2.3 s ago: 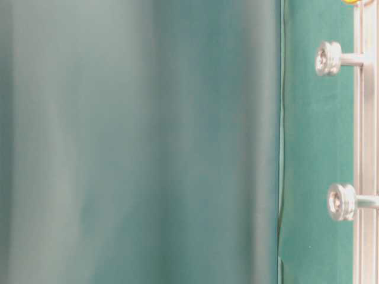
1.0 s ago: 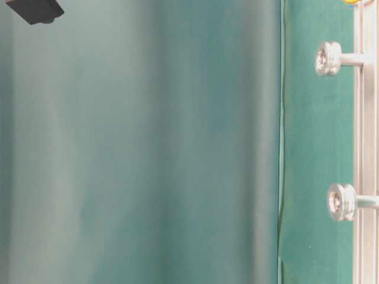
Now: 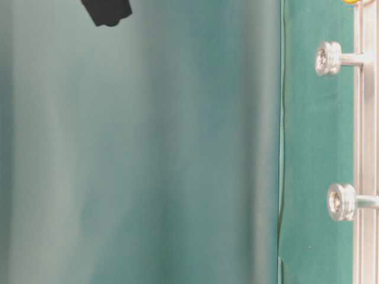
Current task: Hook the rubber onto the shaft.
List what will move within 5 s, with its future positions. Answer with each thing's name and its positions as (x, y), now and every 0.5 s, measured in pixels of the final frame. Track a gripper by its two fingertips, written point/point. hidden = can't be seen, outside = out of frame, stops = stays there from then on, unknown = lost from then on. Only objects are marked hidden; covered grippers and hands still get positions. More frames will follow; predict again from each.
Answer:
orange rubber band: (351, 1) (351, 1) (351, 1) (351, 1) (351, 1) (349, 1) (348, 2) (346, 2) (323, 2) (287, 2) (260, 4)

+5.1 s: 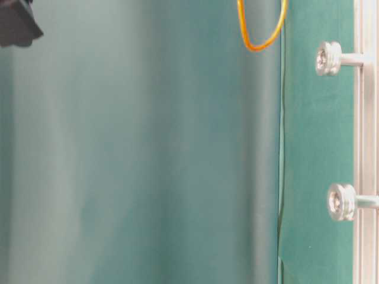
orange rubber band: (262, 6) (257, 27) (253, 47) (254, 48) (286, 51) (301, 51) (304, 51) (303, 52) (305, 51) (308, 46) (310, 43)
black robot gripper: outside (244, 1)/(242, 7) (245, 21)/(242, 32) (244, 22)/(241, 34) (279, 28)/(276, 39) (301, 26)/(297, 38) (301, 25)/(297, 38) (300, 26)/(296, 39) (303, 22)/(299, 34) (308, 13)/(305, 27) (313, 11)/(309, 26)

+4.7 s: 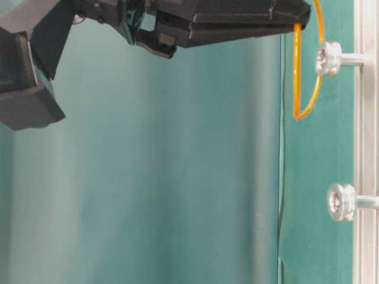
orange rubber band: (309, 43) (311, 43) (313, 43) (314, 44) (312, 46) (312, 55) (309, 76) (309, 97) (309, 110) (309, 123) (308, 125)
black robot gripper: (310, 9)/(307, 24) (315, 13)/(311, 27) (320, 16)/(316, 30) (322, 23)/(318, 35) (320, 33)/(317, 43) (317, 54)/(314, 61) (310, 93)/(308, 98) (307, 141)/(307, 138) (304, 171)/(304, 167) (304, 195)/(305, 189) (299, 203)/(300, 197)

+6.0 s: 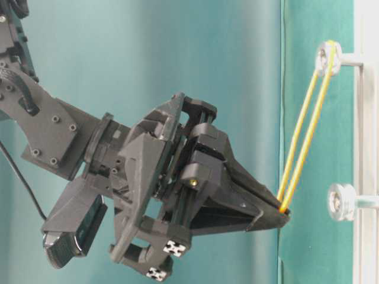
orange rubber band: (306, 131) (311, 134) (320, 136) (323, 138) (328, 139) (334, 139) (338, 138) (341, 136) (345, 134) (342, 133) (341, 133)
black robot gripper: (288, 220)/(289, 213) (303, 224)/(304, 217) (323, 233)/(324, 226) (328, 238)/(329, 231) (339, 240)/(339, 233) (352, 243)/(352, 236) (361, 237)/(361, 231) (368, 227)/(368, 220) (374, 216)/(374, 210) (370, 184)/(369, 178) (369, 164)/(368, 158)

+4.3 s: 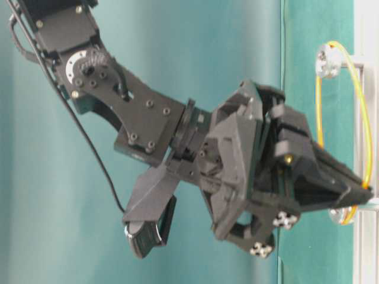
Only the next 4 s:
black robot gripper: (372, 196)/(371, 190) (368, 167)/(367, 161) (370, 160)/(370, 154) (372, 165)/(364, 147) (378, 182)/(362, 135) (283, 167)/(281, 124) (208, 142)/(218, 105) (214, 130)/(214, 106) (220, 120)/(213, 106)

